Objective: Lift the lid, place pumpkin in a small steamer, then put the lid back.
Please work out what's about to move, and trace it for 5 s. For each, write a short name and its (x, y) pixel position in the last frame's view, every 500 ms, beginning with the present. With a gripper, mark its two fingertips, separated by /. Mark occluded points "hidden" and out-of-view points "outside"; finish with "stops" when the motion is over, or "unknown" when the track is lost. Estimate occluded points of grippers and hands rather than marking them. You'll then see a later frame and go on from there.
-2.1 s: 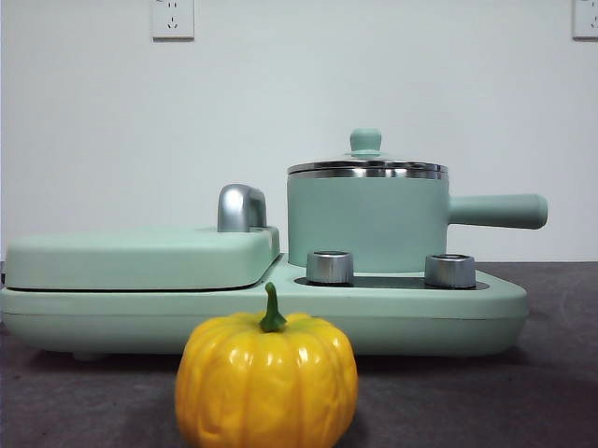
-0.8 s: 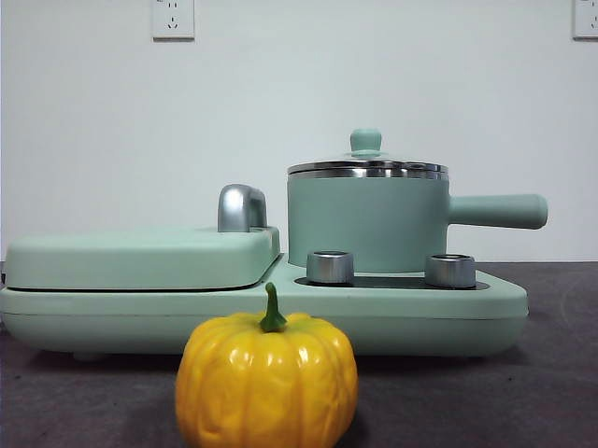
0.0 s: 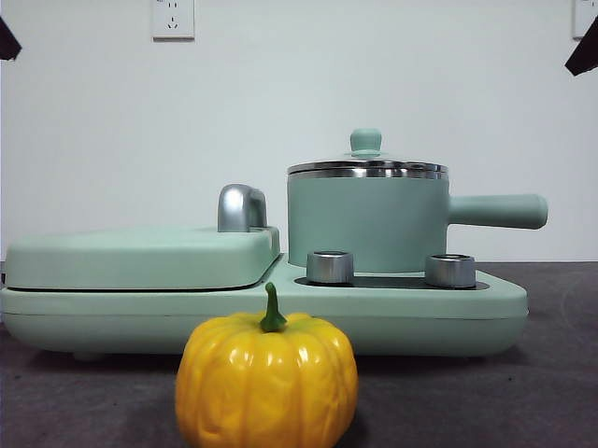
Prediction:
glass lid with green knob: (367, 161) (367, 161) (367, 161) (367, 161) (367, 161) (368, 161) (367, 154) (339, 121) (256, 87) (144, 83) (68, 57)
left gripper: (14, 56)/(19, 50) (44, 41)/(74, 34) (177, 58)/(209, 44) (294, 88)/(327, 74) (352, 118)/(386, 107) (356, 151)/(388, 145) (366, 142)/(383, 137) (343, 103)/(357, 99) (263, 67)/(277, 63) (156, 62)/(170, 58) (81, 38)/(97, 33)
right gripper: (568, 67)/(573, 74) (558, 71)/(563, 77) (557, 71)/(563, 77) (556, 69)/(562, 76) (556, 70)/(563, 76) (558, 71)/(564, 79) (560, 74)/(565, 80) (557, 75)/(568, 81) (532, 84)/(562, 89) (447, 130)/(465, 139) (333, 242)/(351, 234)

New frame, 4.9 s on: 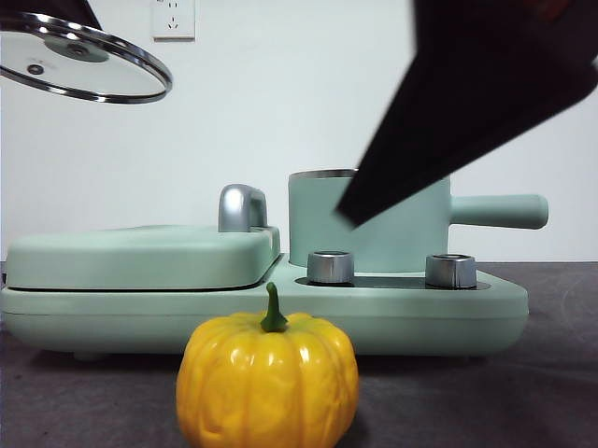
glass lid with green knob: (71, 56) (57, 60) (50, 62) (47, 63) (46, 66) (47, 67) (47, 67) (47, 67) (47, 67) (60, 59) (130, 23)
yellow pumpkin: (266, 380) (266, 380) (279, 354) (372, 220) (469, 95) (423, 91) (373, 167) hidden hidden hidden hidden
left gripper: (84, 36)/(100, 32) (71, 41)/(87, 37) (65, 43)/(81, 38) (62, 44)/(78, 40) (62, 47)/(77, 42) (63, 48)/(79, 43) (63, 48)/(79, 43) (63, 48)/(79, 43) (63, 48)/(79, 43) (75, 39)/(91, 35) (141, 2)/(157, 1)
right gripper: (346, 218)/(361, 214) (284, 332)/(318, 308) (251, 375)/(314, 336) (343, 202)/(418, 192) (432, 76)/(529, 72) (388, 76)/(466, 79) (342, 159)/(401, 158) (331, 213)/(382, 211) (332, 191)/(384, 193) (378, 53)/(435, 65) (491, 24)/(558, 52)

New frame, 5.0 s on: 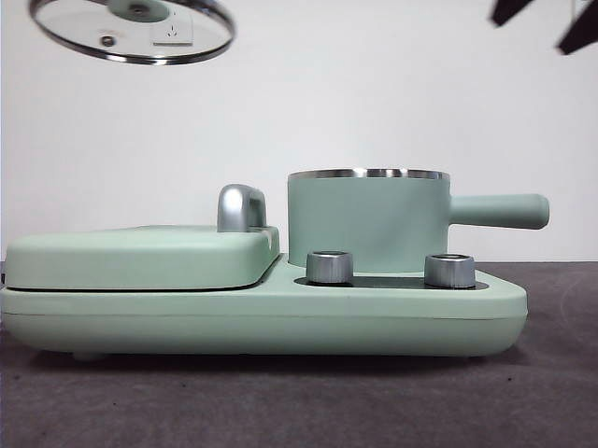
glass lid with green knob: (133, 21) (231, 44) (320, 103) (353, 141) (364, 148) (369, 155) (369, 159) stops
left gripper: (144, 0)/(160, 0) (236, 19)/(251, 14) (319, 84)/(333, 79) (353, 126)/(367, 121) (363, 134)/(378, 129) (368, 145)/(383, 140) (369, 147)/(384, 143) (367, 149)/(384, 144) (347, 141)/(382, 133) (231, 80)/(270, 56) (87, 65)/(123, 43)
right gripper: (496, 22)/(563, 51) outside outside outside outside outside outside outside outside (517, 30)/(585, 55) (427, 56)/(485, 78)

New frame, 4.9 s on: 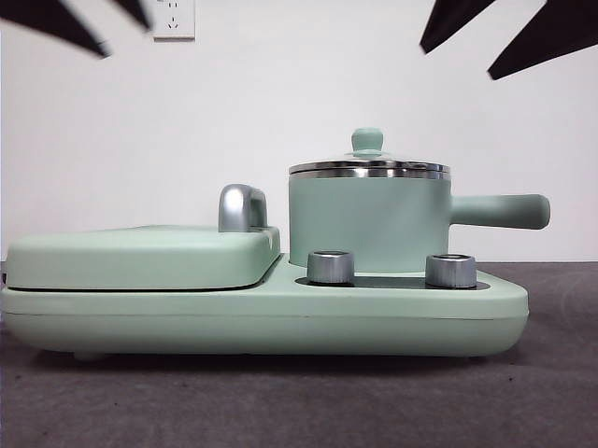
left gripper: (106, 53)/(149, 27) (41, 94)/(59, 83) (28, 101)/(36, 94) outside outside outside outside outside outside outside outside
right gripper: (424, 49)/(492, 76) (436, 74)/(466, 84) (443, 79)/(455, 83) (444, 78)/(454, 81) (443, 78)/(453, 81) (443, 77)/(453, 81) (443, 77)/(453, 81) (441, 75)/(452, 79) (492, 41)/(500, 45) outside outside

